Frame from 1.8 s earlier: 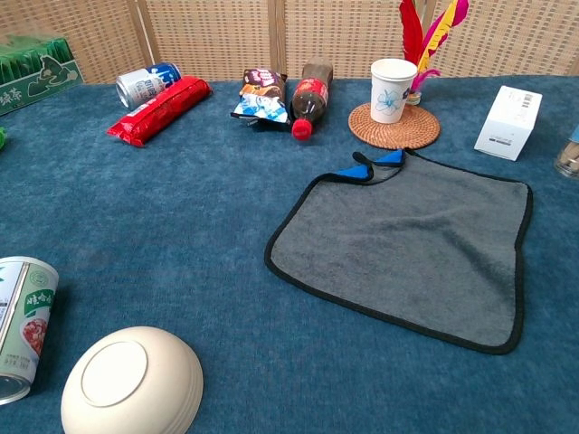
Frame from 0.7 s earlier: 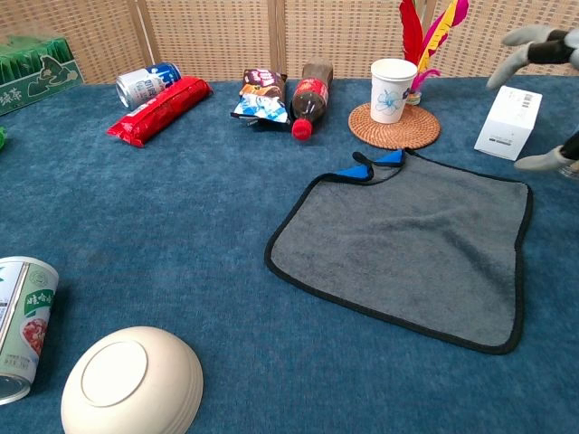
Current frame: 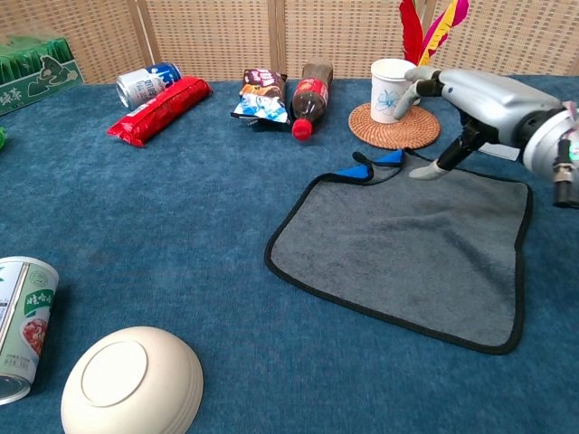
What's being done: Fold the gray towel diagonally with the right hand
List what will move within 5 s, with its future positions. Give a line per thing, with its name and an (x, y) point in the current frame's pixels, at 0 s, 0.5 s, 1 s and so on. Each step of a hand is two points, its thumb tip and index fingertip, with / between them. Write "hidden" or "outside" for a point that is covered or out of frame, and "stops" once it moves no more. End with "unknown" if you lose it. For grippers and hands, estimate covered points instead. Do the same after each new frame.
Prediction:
gray and blue towel: (413, 246) (413, 246) (413, 246) (413, 246) (413, 246) (413, 245) (413, 246) (413, 248) (414, 252) (416, 257) (419, 261)
silver robot hand: (411, 175)/(396, 117) (385, 185)/(374, 134) (370, 192)/(362, 146) (364, 185)/(359, 153) (359, 178)/(357, 159) (363, 168)/(365, 161) (368, 175)/(372, 168) (370, 185)/(374, 176) (370, 205)/(373, 195) (382, 232)/(386, 222) (401, 249)/(404, 238)

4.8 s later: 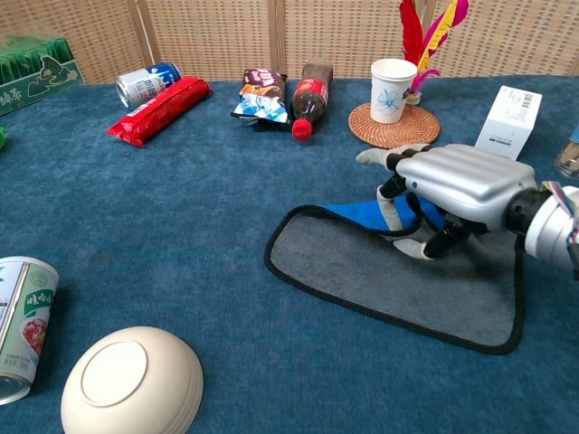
gray and blue towel: (418, 259) (421, 263) (425, 266) (428, 268) (431, 269) (433, 271) (435, 273) stops
silver robot hand: (395, 243)/(398, 232) (414, 263)/(416, 251) (438, 287)/(438, 274) (455, 298)/(455, 285) (471, 310)/(471, 297) (480, 322)/(481, 310) (483, 328)/(483, 316) (481, 337)/(482, 321) (481, 350)/(483, 327) (474, 355)/(485, 326) (473, 299)/(489, 273)

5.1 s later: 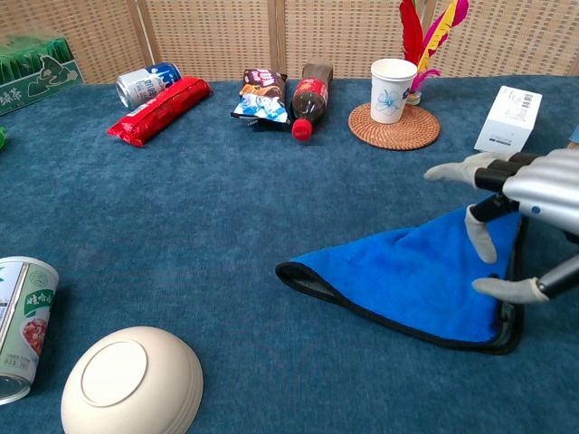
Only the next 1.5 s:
silver robot hand: (474, 285)/(490, 260) (502, 199)/(508, 168) (530, 150)/(518, 99) outside

